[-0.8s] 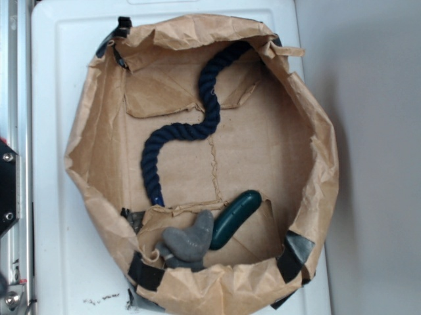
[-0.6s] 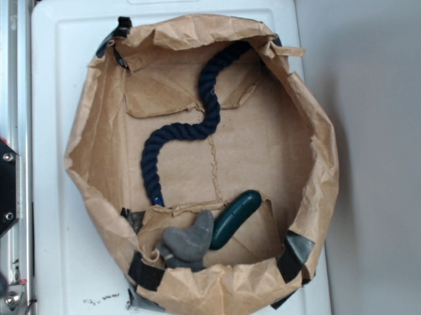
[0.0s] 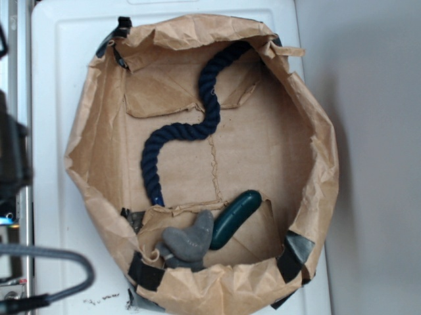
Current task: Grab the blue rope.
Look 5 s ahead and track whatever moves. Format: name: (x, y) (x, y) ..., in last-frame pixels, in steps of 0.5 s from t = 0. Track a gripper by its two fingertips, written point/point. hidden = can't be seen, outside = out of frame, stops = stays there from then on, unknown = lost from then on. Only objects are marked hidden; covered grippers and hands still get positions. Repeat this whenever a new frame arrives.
dark blue rope: (196, 129) (196, 129) (196, 129) (196, 129) (196, 129) (196, 129) (196, 129) (196, 129) (195, 128) (187, 123) (186, 120)
black robot gripper: outside (121, 237)/(111, 162) (152, 225)/(137, 151) (184, 212)/(163, 141) (211, 185)/(185, 119) (223, 172)/(189, 115) (228, 156)/(187, 105) (223, 133)/(176, 86) (219, 124)/(189, 95) (206, 121)/(189, 104) (203, 107)/(179, 85)

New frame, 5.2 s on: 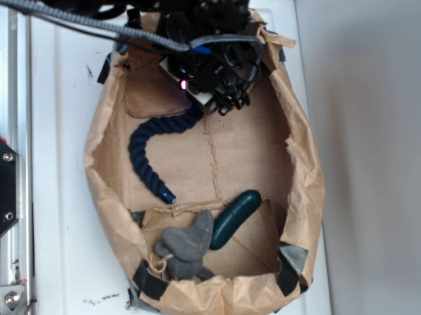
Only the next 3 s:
dark blue rope: (186, 120) (186, 120) (186, 120) (186, 120) (186, 120) (183, 123) (175, 130)
black robot gripper: (203, 100)/(175, 75) (212, 95)/(180, 67) (215, 112)/(170, 75) (218, 119)/(169, 81) (218, 116)/(179, 86) (208, 113)/(190, 97) (197, 125)/(180, 107)

